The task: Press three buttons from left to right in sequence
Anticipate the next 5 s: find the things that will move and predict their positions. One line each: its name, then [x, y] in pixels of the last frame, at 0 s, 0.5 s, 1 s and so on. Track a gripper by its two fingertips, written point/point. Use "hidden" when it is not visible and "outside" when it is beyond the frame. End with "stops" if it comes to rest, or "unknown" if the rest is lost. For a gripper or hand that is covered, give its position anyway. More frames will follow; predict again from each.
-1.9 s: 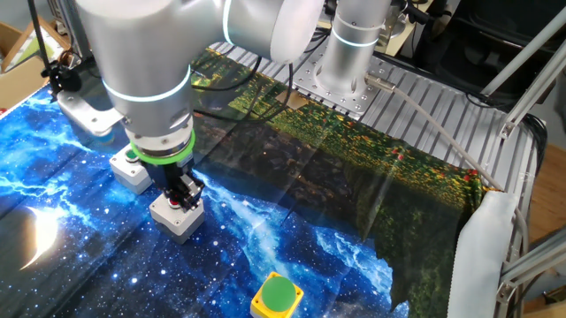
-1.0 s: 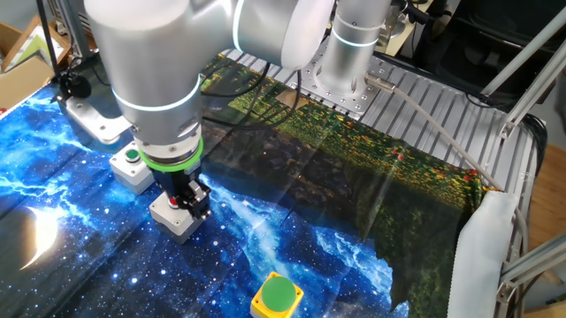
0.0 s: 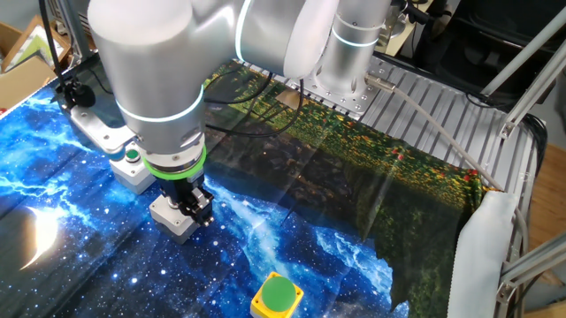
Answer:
gripper: [195, 229]/[174, 209] [193, 230]/[172, 210] [196, 230]/[175, 209] [196, 217]/[174, 197] [196, 217]/[176, 196] [196, 217]/[176, 196] [196, 218]/[176, 197] [196, 218]/[176, 197] [195, 217]/[177, 199] stops

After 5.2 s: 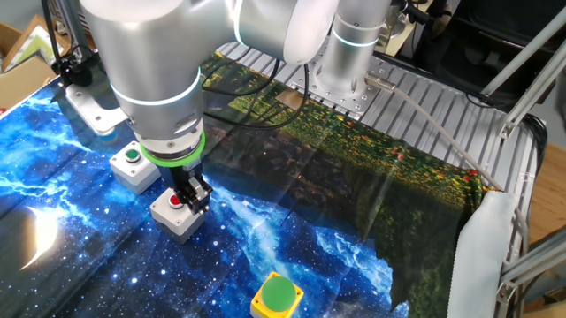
gripper: [192, 216]/[179, 202] [193, 215]/[178, 202] [194, 214]/[176, 205] [195, 214]/[176, 205] [194, 214]/[176, 205] [194, 214]/[177, 206] [195, 216]/[185, 212] [218, 230]/[209, 224] [255, 251]/[246, 245] [270, 268]/[261, 261] [277, 283]/[268, 275]

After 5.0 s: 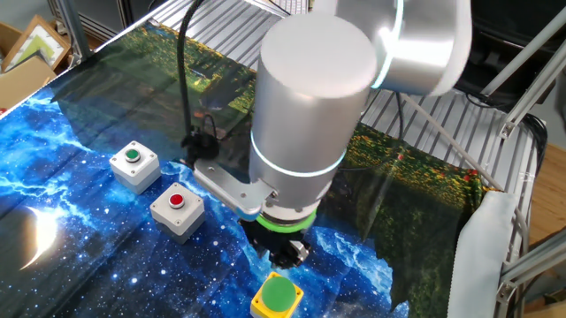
gripper: [284, 292]/[275, 284] [290, 292]/[281, 284] [289, 288]/[281, 280] [290, 290]/[281, 282] [290, 289]/[281, 281] [290, 286]/[282, 277] [290, 290]/[282, 282] [291, 287]/[283, 279] [290, 292]/[283, 283] [289, 307]/[282, 298] [283, 307]/[276, 297]

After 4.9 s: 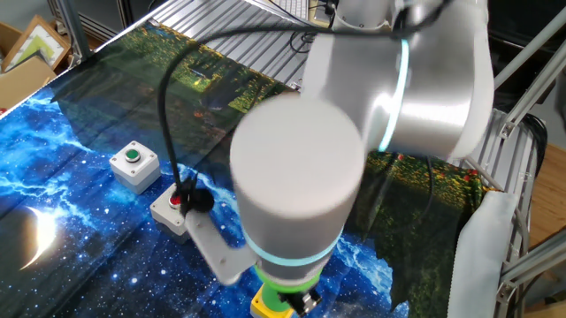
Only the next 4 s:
gripper: [289, 307]/[282, 298] [283, 307]/[276, 297] [281, 316]/[274, 306] [276, 316]/[269, 308] outside/[268, 312] [280, 304]/[273, 295] [286, 286]/[278, 277] [290, 283]/[274, 267] [291, 277]/[275, 260]

